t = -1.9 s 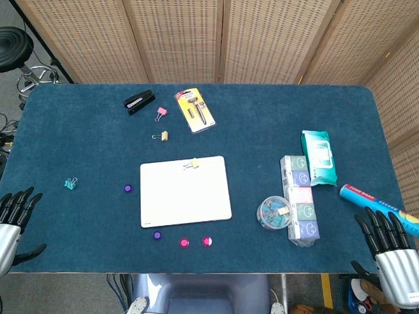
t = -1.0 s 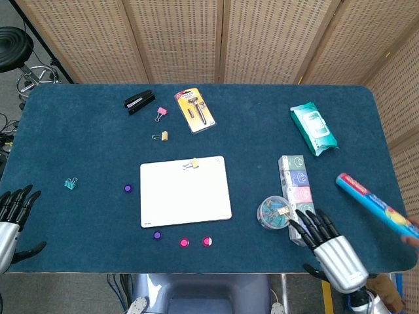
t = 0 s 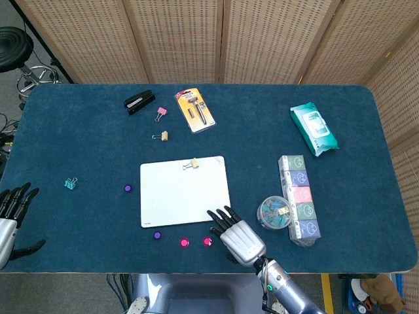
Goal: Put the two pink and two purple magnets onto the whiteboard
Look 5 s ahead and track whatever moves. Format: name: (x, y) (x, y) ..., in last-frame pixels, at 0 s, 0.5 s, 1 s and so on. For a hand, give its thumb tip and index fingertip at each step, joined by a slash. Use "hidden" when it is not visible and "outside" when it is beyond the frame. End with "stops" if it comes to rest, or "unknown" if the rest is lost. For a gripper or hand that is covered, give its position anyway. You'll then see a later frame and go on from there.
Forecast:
pink magnet: (207, 241) (207, 241) (207, 241) (207, 241) (207, 241) (207, 241) (208, 239) (205, 227) (211, 205) (211, 202) (209, 200)
left robot hand: (45, 241)/(39, 189) (44, 240)/(38, 188) (42, 239)/(34, 187) (41, 237)/(32, 185) (40, 237)/(31, 184) (40, 237)/(31, 184) (41, 237)/(31, 184) (39, 235)/(29, 183) stops
right robot hand: (227, 255)/(210, 230) (221, 251)/(208, 229) (217, 249)/(207, 227) (214, 249)/(205, 229) (211, 248)/(203, 231) (210, 247)/(203, 233) (210, 245)/(203, 232) (208, 234)/(201, 220) (212, 211)/(207, 200) (212, 209)/(207, 197) (213, 204)/(203, 187)

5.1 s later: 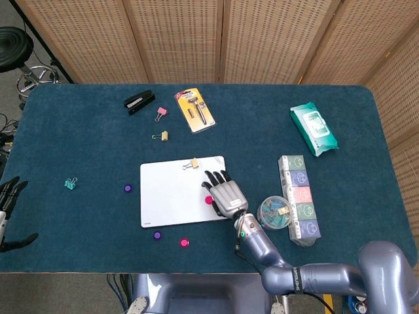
pink magnet: (184, 243) (184, 243) (184, 243) (184, 243) (184, 243) (184, 243) (184, 243) (184, 243) (184, 242) (184, 238) (185, 220)
left robot hand: (38, 234)/(27, 182) (47, 235)/(41, 183) (83, 243)/(95, 196) (137, 250)/(158, 223) (170, 254)/(187, 234) (177, 252)/(192, 236) (180, 250)/(192, 237) (180, 250)/(192, 237) (181, 248)/(190, 238) (180, 244)/(190, 234) (182, 227)/(190, 216)
right robot hand: (213, 203)/(202, 184) (250, 211)/(234, 168) (310, 226)/(312, 178) (351, 250)/(364, 201) (352, 253)/(363, 204) (352, 253)/(362, 204) (352, 253)/(362, 204) (351, 253)/(361, 205) (351, 253)/(360, 205) stops

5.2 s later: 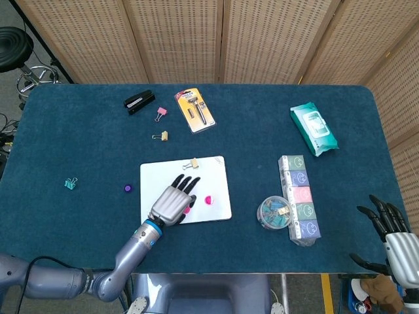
pink magnet: (186, 209) (190, 202) stops
purple magnet: (128, 188) (128, 188) (128, 188) (128, 188) hidden (128, 188) (128, 188) (128, 188) (128, 188) (128, 188) (142, 184)
left robot hand: (183, 217)/(191, 205) (189, 209)/(195, 198) (190, 208)/(196, 197) (179, 204)/(186, 190) (156, 190)/(164, 172) (120, 186)/(126, 171) (122, 194)/(126, 181) (126, 194)/(130, 182) (126, 193)/(130, 183) (126, 193)/(131, 184) (140, 190)/(145, 179)

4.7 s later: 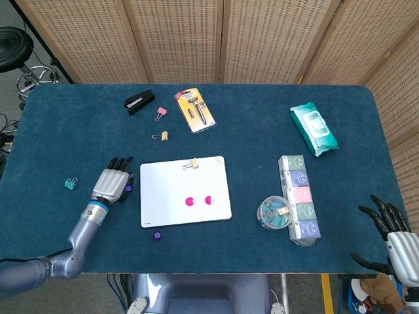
purple magnet: (128, 188) (151, 181) (164, 182) (171, 183) stops
left robot hand: (126, 194)/(131, 184) (149, 187)/(154, 175) (162, 188)/(167, 177) (169, 189)/(174, 177) (167, 191)/(175, 174) (155, 210)/(167, 193) (145, 241)/(162, 226) (150, 243)/(166, 228) (152, 241)/(168, 228) stops

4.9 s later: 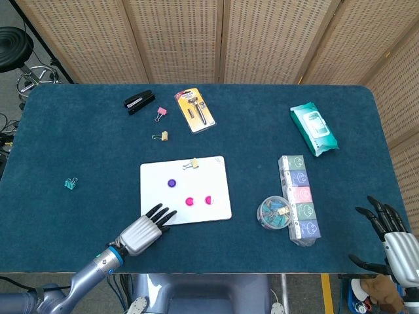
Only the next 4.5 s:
purple magnet: hidden hidden hidden (152, 218) (143, 187) (145, 181) (149, 181) stops
left robot hand: (153, 240)/(168, 229) (153, 239)/(166, 231) (152, 235)/(164, 225) (148, 226)/(160, 213) (141, 194)/(148, 183) (143, 187)/(150, 177) (147, 187)/(154, 177) (150, 187)/(156, 178) (150, 188)/(156, 179) (149, 187)/(157, 173)
right robot hand: (349, 255)/(355, 208) (350, 255)/(356, 208) (349, 255)/(356, 208) (349, 256)/(356, 209) (350, 254)/(357, 207) (352, 253)/(359, 207) (353, 253)/(361, 206) (354, 253)/(362, 206) stops

